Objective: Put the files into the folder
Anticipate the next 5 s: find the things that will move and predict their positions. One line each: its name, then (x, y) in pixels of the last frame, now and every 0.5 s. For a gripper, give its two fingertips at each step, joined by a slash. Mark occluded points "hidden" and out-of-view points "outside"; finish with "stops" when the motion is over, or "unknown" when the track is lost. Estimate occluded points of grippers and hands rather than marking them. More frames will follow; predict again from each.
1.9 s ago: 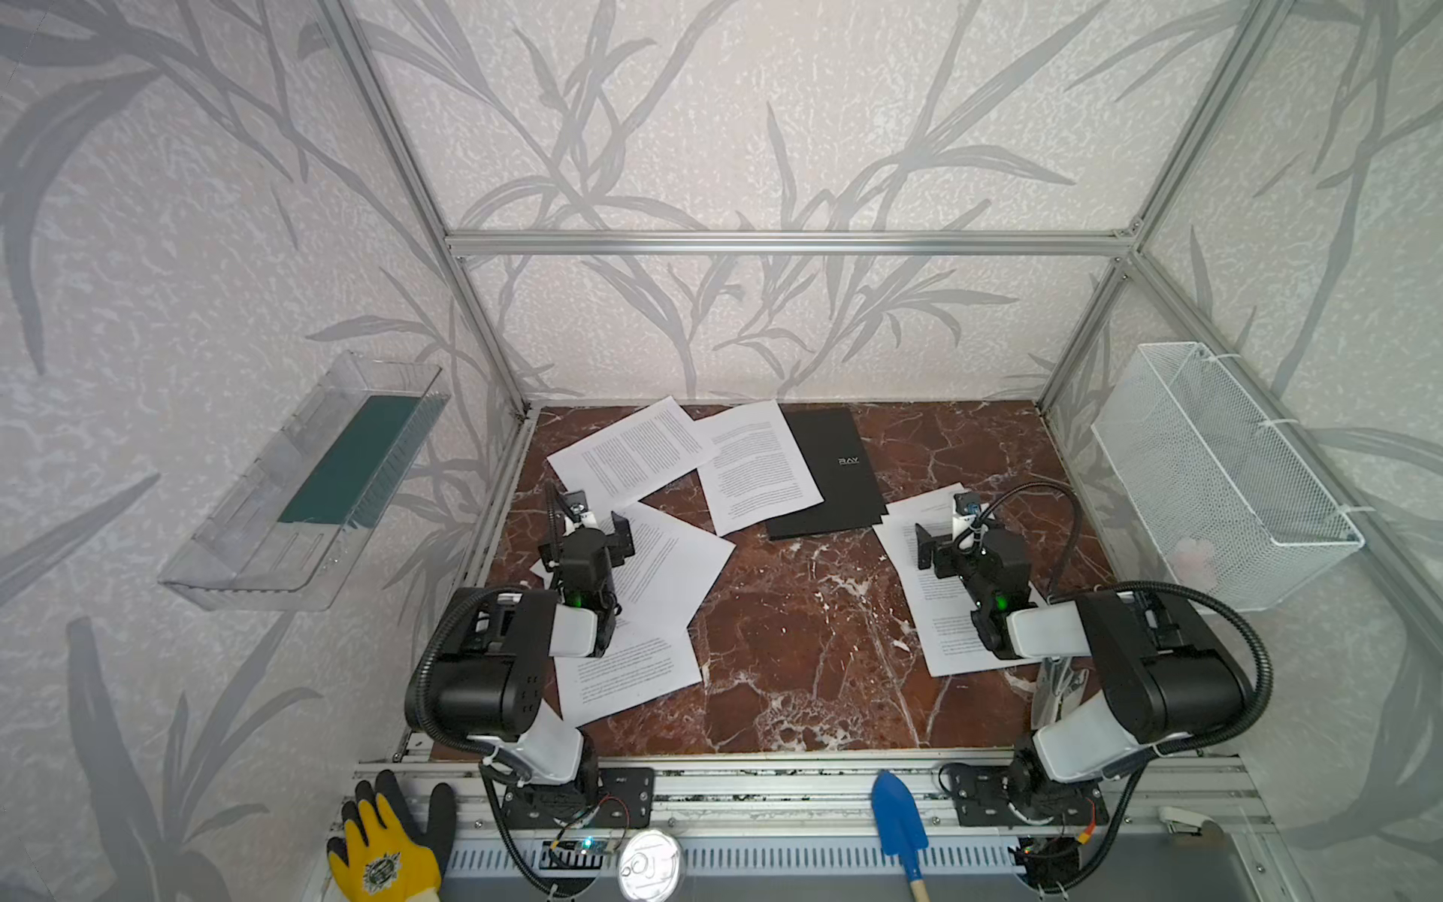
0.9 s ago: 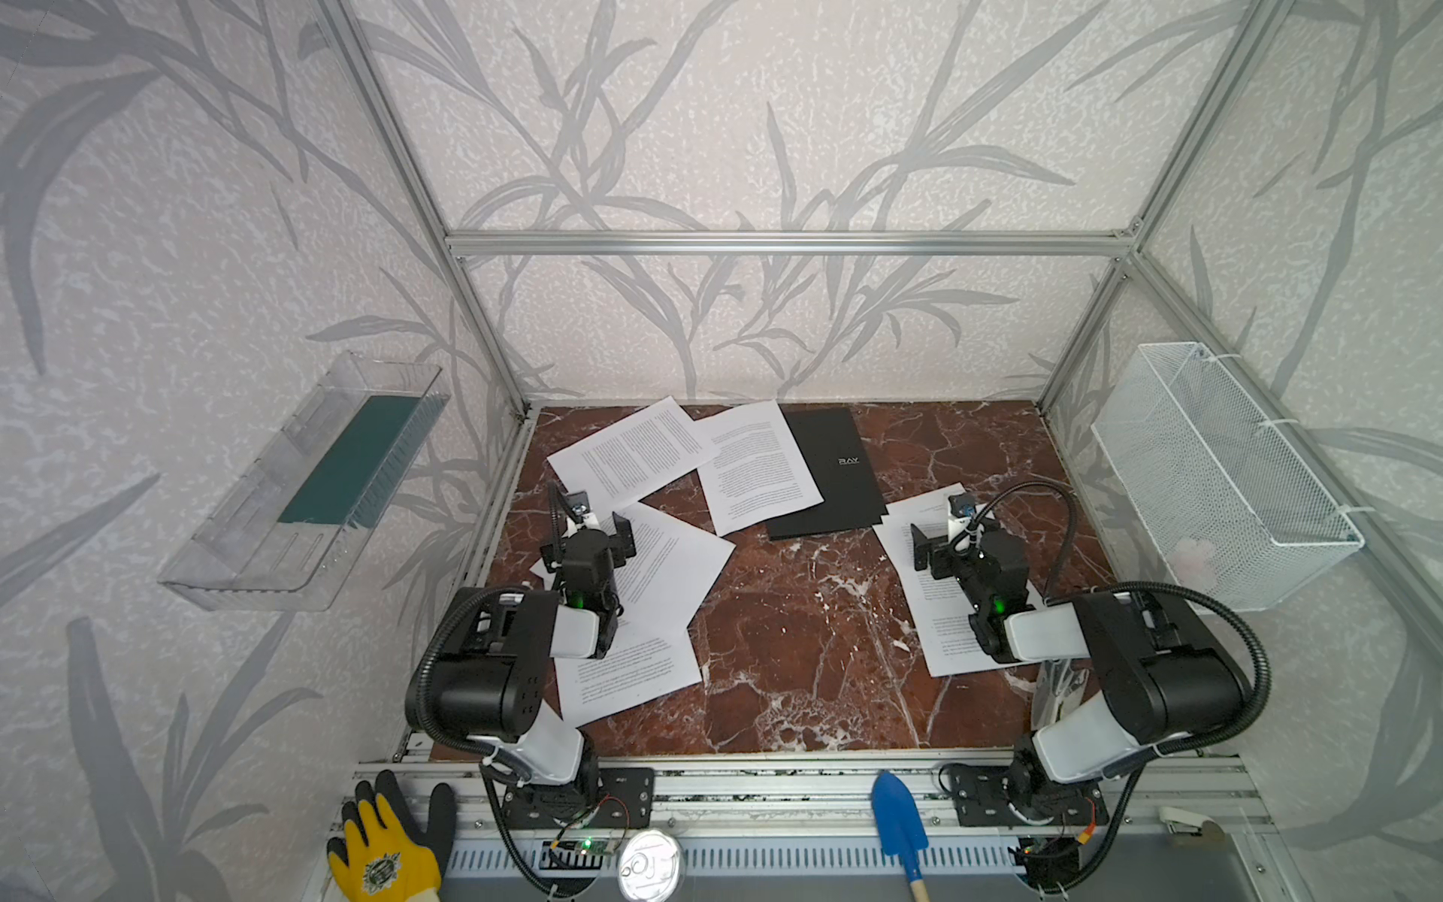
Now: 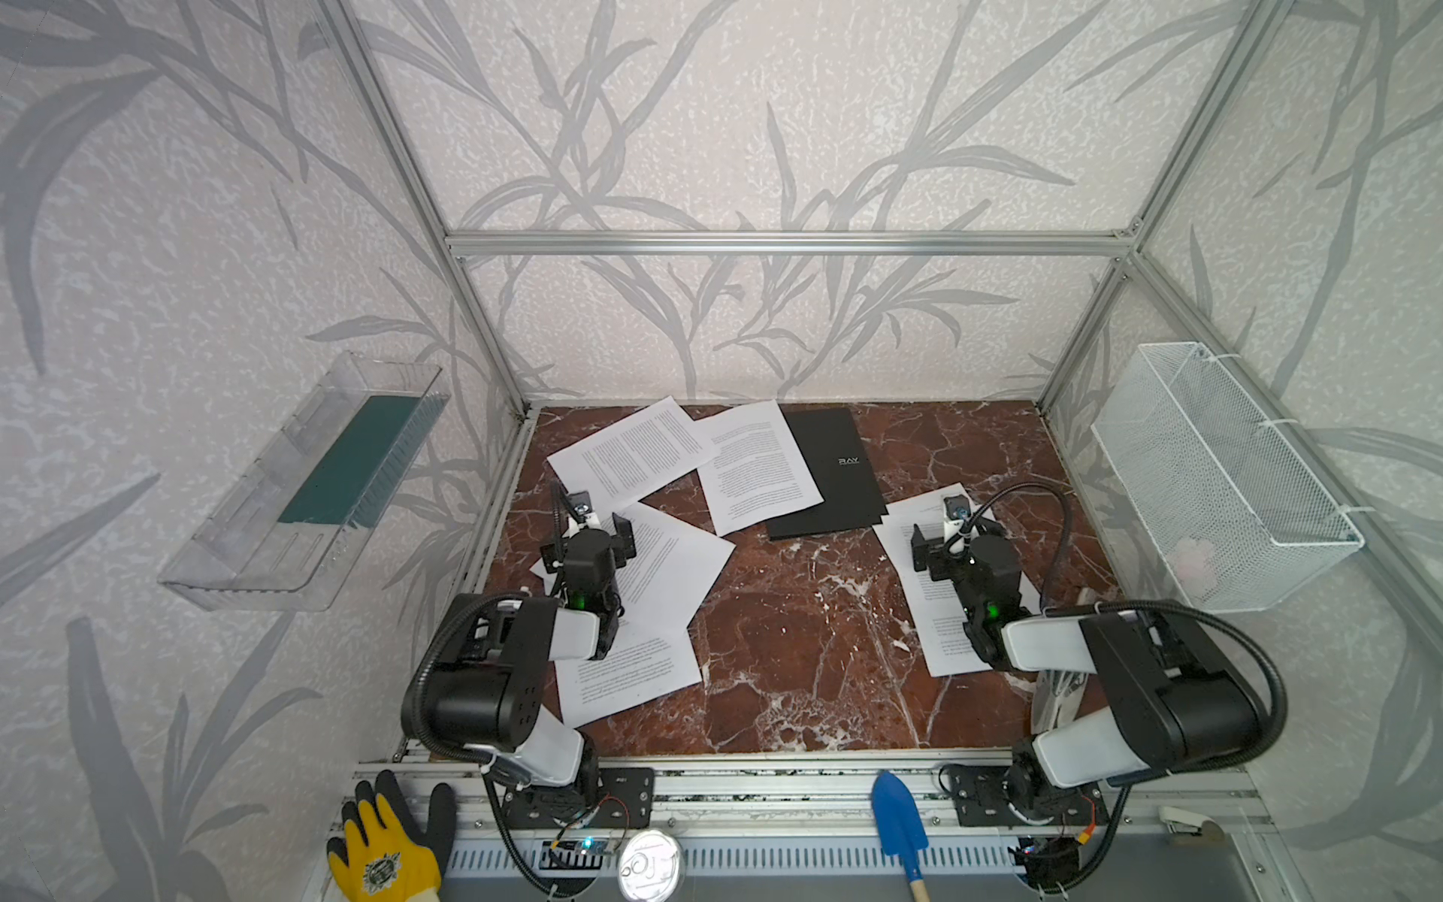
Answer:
printed white paper sheet: (751, 467) (751, 467) (751, 467) (728, 465) (702, 471) stops
robot's left gripper: (560, 526)/(614, 515) (652, 467)/(698, 453) (733, 486)/(768, 469) (725, 489)/(760, 470) (661, 486)/(692, 461) (691, 483)/(727, 461) (736, 490)/(768, 469) (743, 495)/(772, 472) (772, 534)/(795, 508) (802, 547)/(819, 522) (799, 530)/(812, 507)
robot's right gripper: (916, 526)/(969, 516) (925, 457)/(976, 471) (884, 492)/(929, 504) (864, 486)/(906, 497) (853, 492)/(893, 504) (845, 501)/(884, 515) (842, 494)/(881, 505) (850, 492)/(892, 502) stops

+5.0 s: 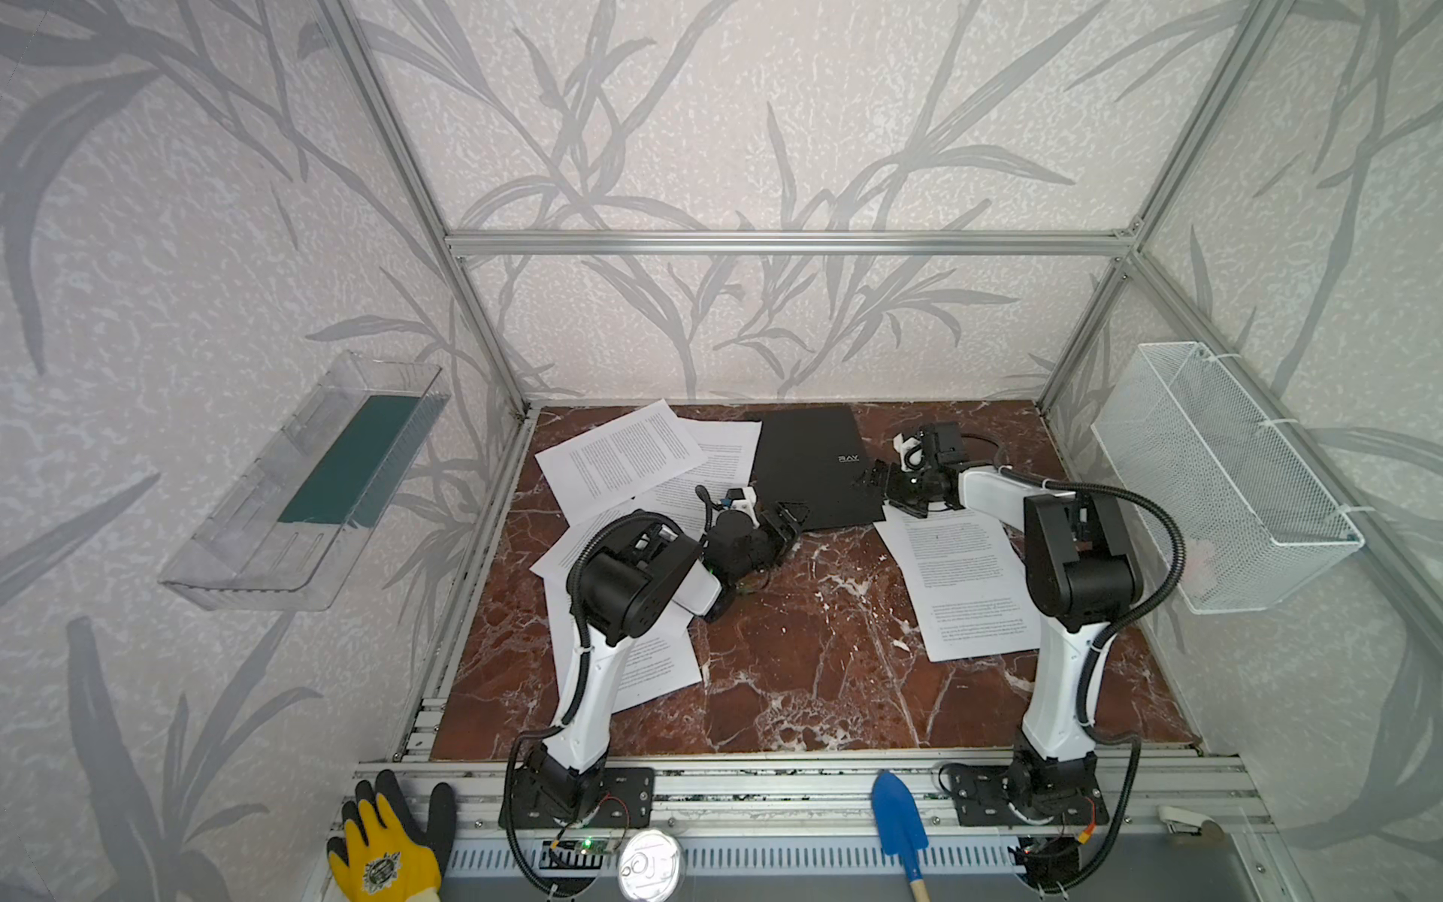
black folder: (816, 469) (819, 461) (823, 452) (829, 446) (831, 446) (832, 441) (845, 429) (853, 430) (847, 450) (845, 474) (863, 494)
printed white paper sheet: (967, 580) (970, 582) (974, 583) (976, 582) (976, 582) (973, 580) (973, 585) (978, 595) (988, 610) stops
printed white paper sheet: (965, 566) (968, 567) (971, 569) (974, 571) (974, 571) (974, 571) (977, 572) (983, 577) (993, 589) stops
robot's left gripper: (799, 530)/(812, 507) (797, 512)/(806, 497) (805, 493)/(806, 491) (812, 483)/(813, 481) (812, 478)/(812, 477) (812, 473)/(813, 472) (818, 475)/(824, 463) (813, 494)/(831, 483) (763, 516)/(799, 510) (707, 528)/(755, 516) (690, 538)/(736, 523)
robot's right gripper: (850, 485)/(885, 501) (849, 485)/(882, 502) (874, 493)/(908, 515) (873, 475)/(905, 497) (863, 464)/(892, 489) (874, 453)/(879, 460) (884, 415)/(884, 415) (896, 418)/(896, 418) (891, 440)/(891, 440) (857, 468)/(857, 468) (855, 488)/(855, 488)

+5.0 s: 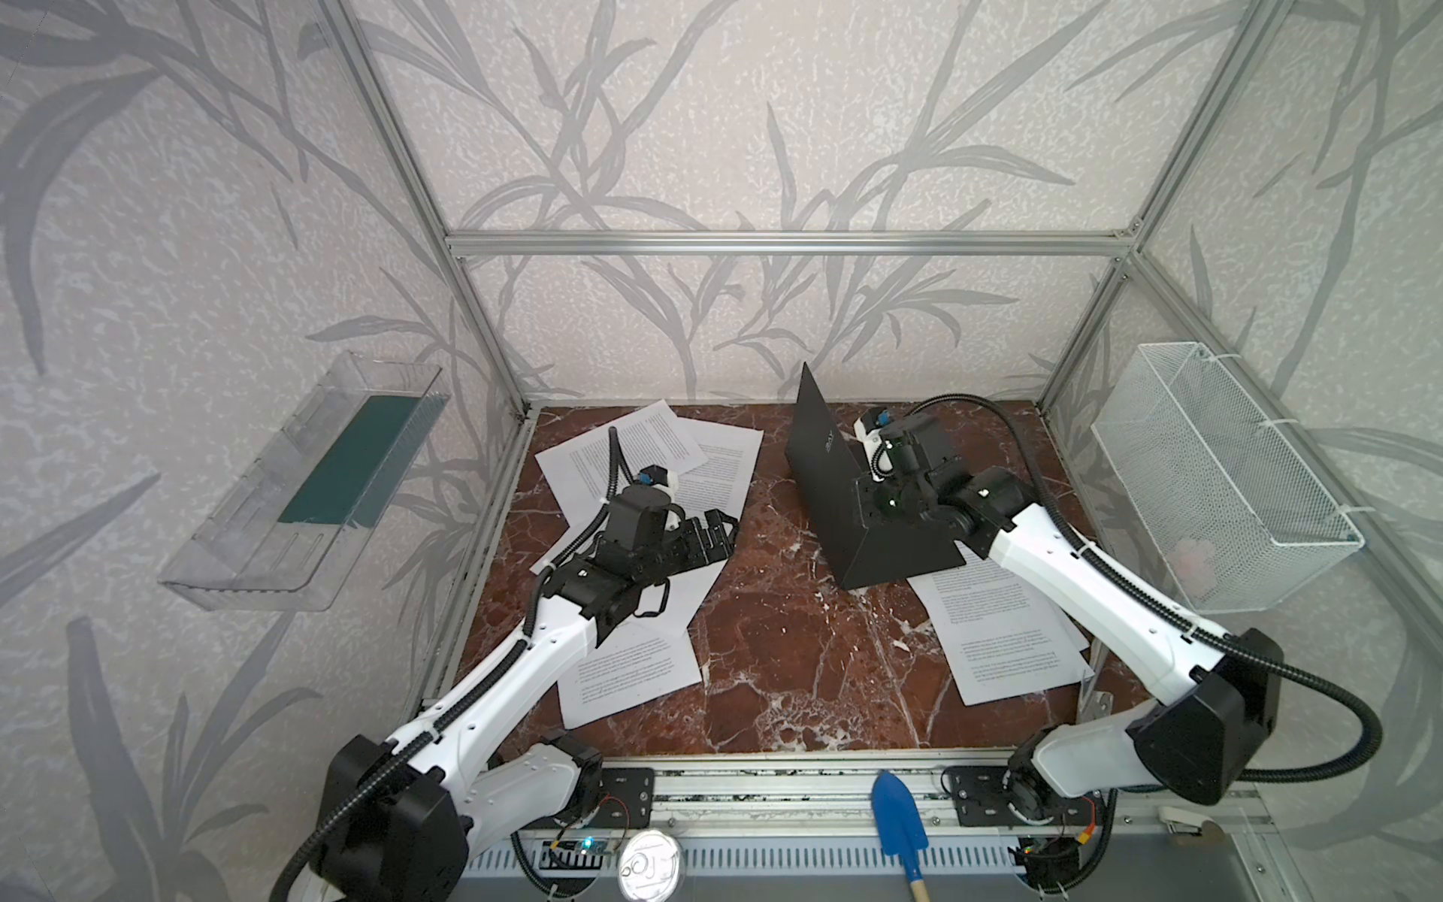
black folder: (863, 494) (863, 505) (825, 516) (817, 533) (814, 539) (814, 539) (810, 533) (822, 538) (829, 561) (832, 570) (834, 574)
robot's left gripper: (690, 538)/(736, 523) (679, 548)/(725, 531) (652, 543)/(697, 522) (661, 541)/(704, 523) (736, 590)/(775, 574) (737, 607)/(776, 592) (735, 606)/(775, 591) (723, 588)/(765, 577) (731, 602)/(774, 592) stops
robot's right gripper: (855, 488)/(855, 488) (820, 502)/(844, 493) (712, 560)/(754, 533) (750, 528)/(786, 518) (824, 531)/(838, 534) (821, 537)/(827, 538) (821, 534)/(821, 534) (830, 526)/(830, 526) (848, 577)/(848, 577) stops

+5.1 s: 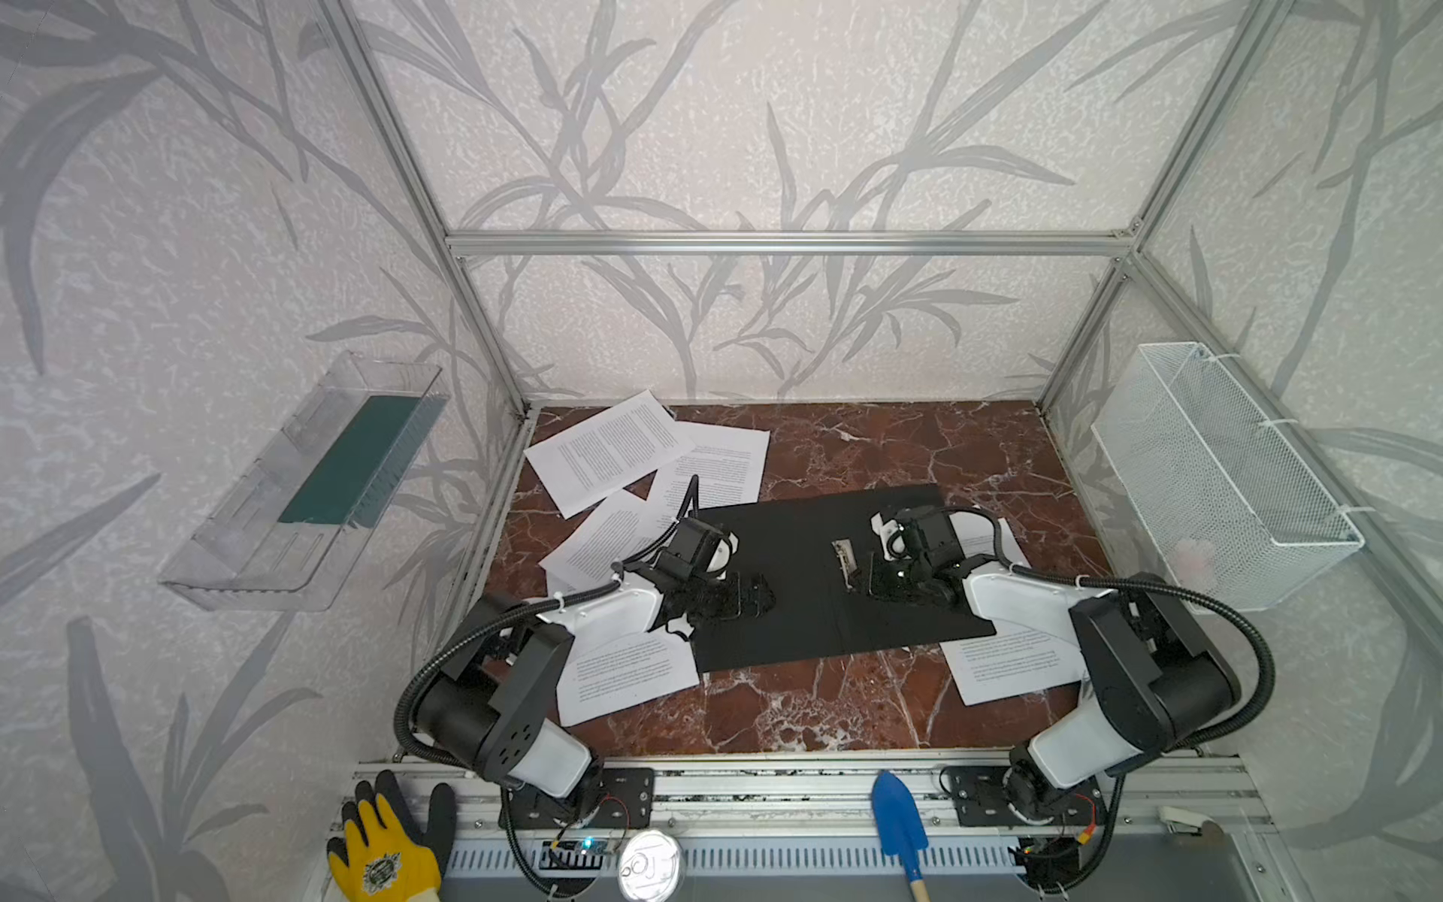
robot's left gripper: (730, 609)/(774, 601) (730, 607)/(774, 600) (731, 605)/(775, 597) (729, 600)/(773, 592) (727, 584)/(772, 577) (724, 578)/(769, 571) stops
robot's right gripper: (848, 579)/(853, 581) (848, 579)/(852, 580) (847, 581)/(849, 581) (849, 581)/(849, 581) (853, 582)/(854, 582) (855, 579)/(855, 579) (855, 566)/(855, 566) (846, 552)/(873, 553) (860, 581)/(862, 581) (843, 568)/(843, 568) (829, 537)/(829, 537)

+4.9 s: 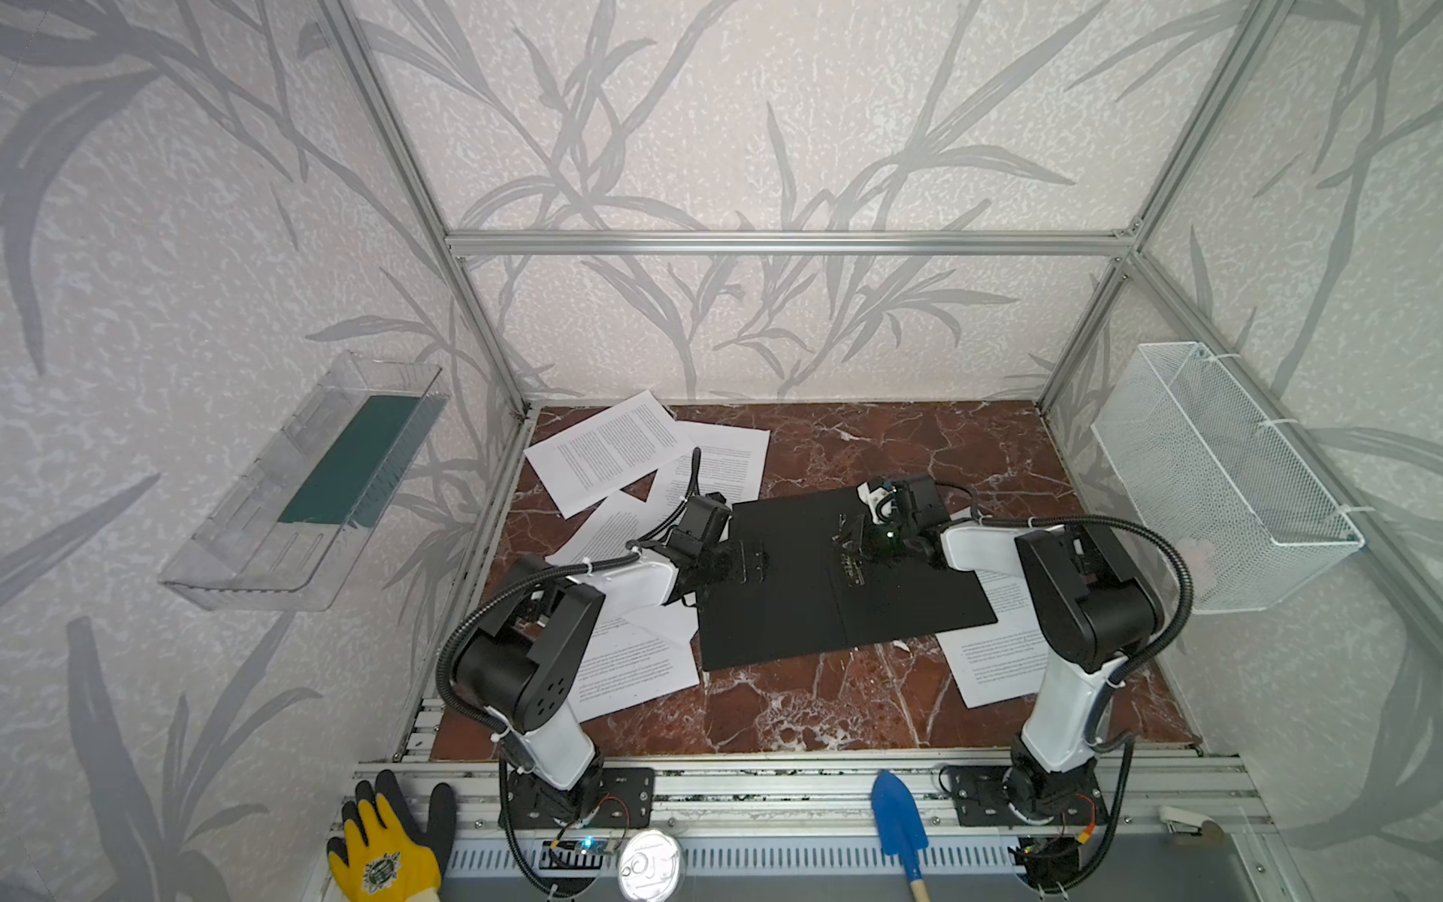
printed white paper sheet: (638, 564) (634, 576) (634, 577) (634, 577) (634, 577) (634, 577) (634, 577) (629, 575) (618, 557) (620, 536) (673, 522)
printed white paper sheet: (618, 640) (618, 640) (618, 640) (618, 640) (619, 637) (623, 619) (629, 602) stops
printed white paper sheet: (994, 618) (988, 582) stops
printed white paper sheet: (997, 595) (988, 566) stops
robot's left gripper: (720, 572)/(766, 565) (723, 577)/(768, 569) (679, 588)/(727, 569) (614, 656)/(650, 614) (626, 654)/(657, 611) (631, 635)/(658, 594) (633, 622)/(658, 582) (638, 607)/(646, 592) (633, 579)/(633, 579) (635, 526)/(635, 526) (706, 504)/(706, 504)
robot's right gripper: (833, 544)/(833, 544) (822, 512)/(823, 513) (785, 509)/(813, 514) (759, 579)/(797, 568) (764, 594)/(804, 585) (756, 589)/(795, 583) (731, 590)/(767, 584) (729, 592)/(764, 586) (769, 585)/(810, 578) (825, 550)/(869, 552) (841, 536)/(886, 541)

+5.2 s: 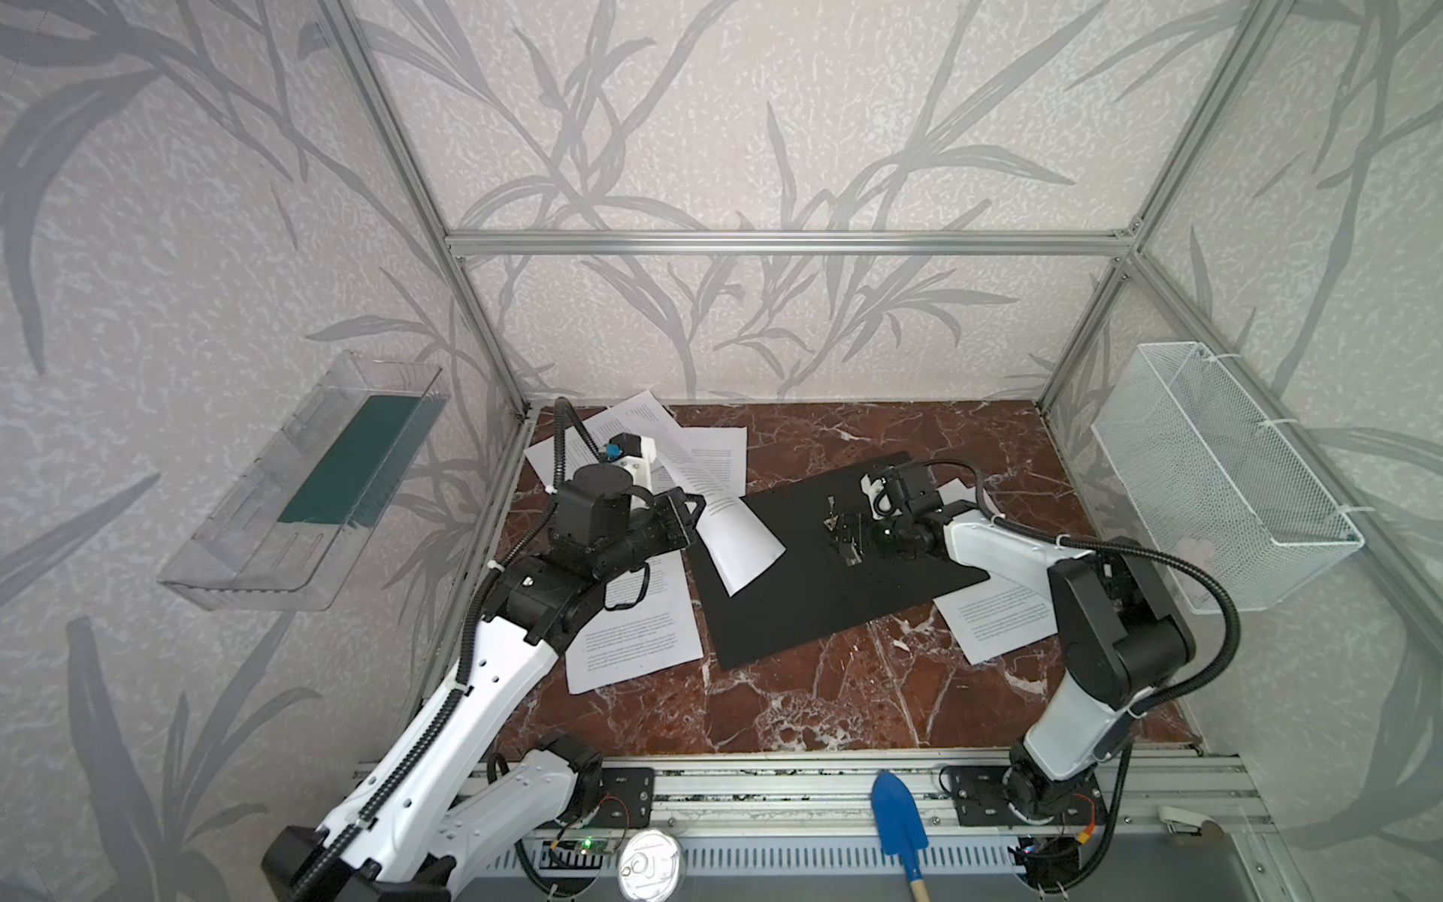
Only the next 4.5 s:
black folder: (827, 557) (821, 559) (791, 571) stops
printed white paper sheet: (695, 516) (679, 521) (683, 516) (762, 519) (841, 521) (796, 559) (796, 557) (792, 557) (800, 550) (807, 543)
printed white paper sheet: (629, 607) (625, 607) (591, 593) stops
robot's left gripper: (706, 501)/(707, 501) (690, 505)/(690, 505) (696, 502)/(696, 502) (805, 492)/(805, 492) (804, 533)/(804, 533) (751, 578)/(752, 578) (749, 577)/(749, 577) (748, 578)/(748, 578) (748, 578)/(748, 578) (722, 562)/(763, 547)
robot's right gripper: (828, 540)/(872, 543) (803, 554)/(844, 557) (777, 571)/(818, 574) (874, 524)/(912, 544) (898, 523)/(936, 547) (851, 545)/(889, 560) (819, 562)/(854, 571) (819, 560)/(838, 565) (822, 563)/(826, 564) (843, 549)/(843, 549)

